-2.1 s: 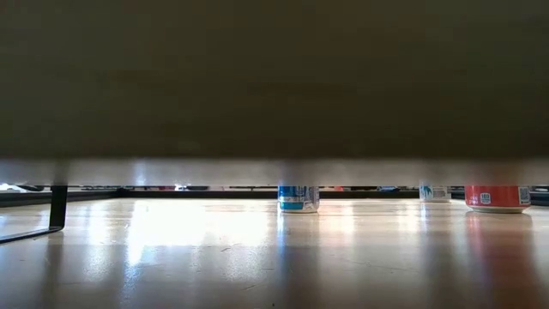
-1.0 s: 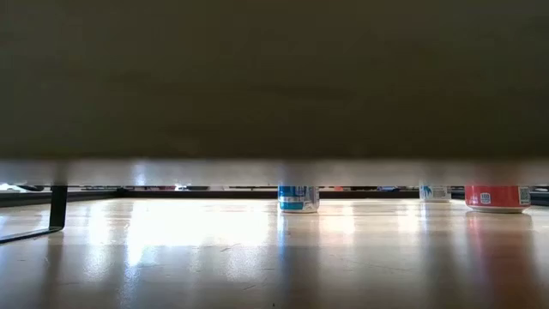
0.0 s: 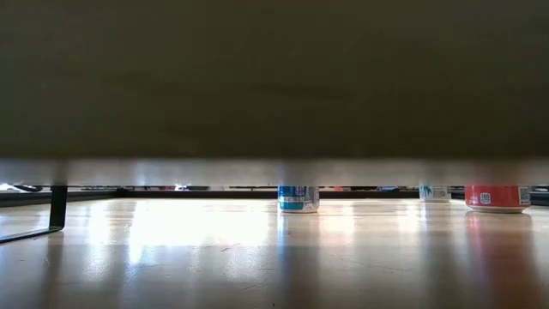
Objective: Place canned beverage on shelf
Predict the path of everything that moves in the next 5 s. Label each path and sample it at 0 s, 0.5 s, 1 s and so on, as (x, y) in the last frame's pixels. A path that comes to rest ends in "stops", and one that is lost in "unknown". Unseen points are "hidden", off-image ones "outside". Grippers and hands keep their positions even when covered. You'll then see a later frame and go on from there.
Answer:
blue and silver can: (298, 163) (298, 163) (298, 163) (299, 163) (300, 163) (302, 163) (302, 163) (302, 163) (295, 163) (283, 162) (283, 162)

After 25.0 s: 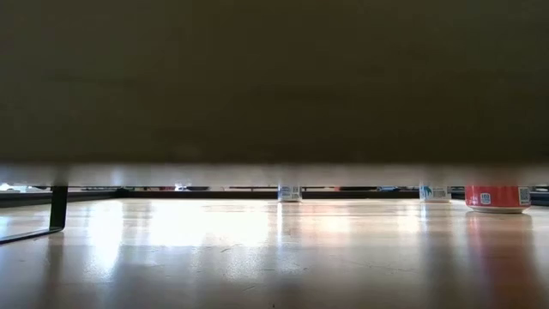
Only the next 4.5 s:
wide white can: hidden hidden hidden hidden hidden hidden (221, 136) (255, 136) (275, 144) (283, 151)

